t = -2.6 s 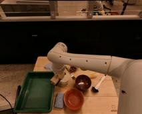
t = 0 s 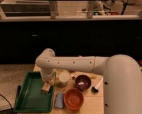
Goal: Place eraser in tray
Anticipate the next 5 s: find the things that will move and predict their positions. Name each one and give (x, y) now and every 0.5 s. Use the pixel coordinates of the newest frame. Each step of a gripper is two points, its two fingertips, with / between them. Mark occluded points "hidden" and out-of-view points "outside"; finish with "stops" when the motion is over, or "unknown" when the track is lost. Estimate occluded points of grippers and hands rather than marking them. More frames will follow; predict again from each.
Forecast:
wooden board eraser: (47, 86) (48, 86) (48, 87) (44, 87) (41, 86) (39, 86) (39, 86) (40, 87) (41, 88) (42, 88) (42, 88)
robot's right gripper: (49, 84)/(46, 83) (49, 84)/(47, 83) (50, 84)/(47, 84) (47, 85)/(45, 84) (42, 85)/(39, 85) (40, 85)/(38, 85) (41, 85)/(38, 84) (42, 86)/(37, 85) (47, 87)/(33, 85) (47, 87)/(33, 84) (47, 84)/(32, 81)

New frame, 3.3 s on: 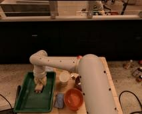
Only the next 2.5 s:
wooden board eraser: (40, 86) (40, 87) (41, 88) stops
robot's right gripper: (41, 85)/(38, 84) (45, 87)/(35, 85) (47, 87)/(33, 84) (47, 86)/(32, 83) (46, 82)/(31, 79) (45, 80)/(30, 77)

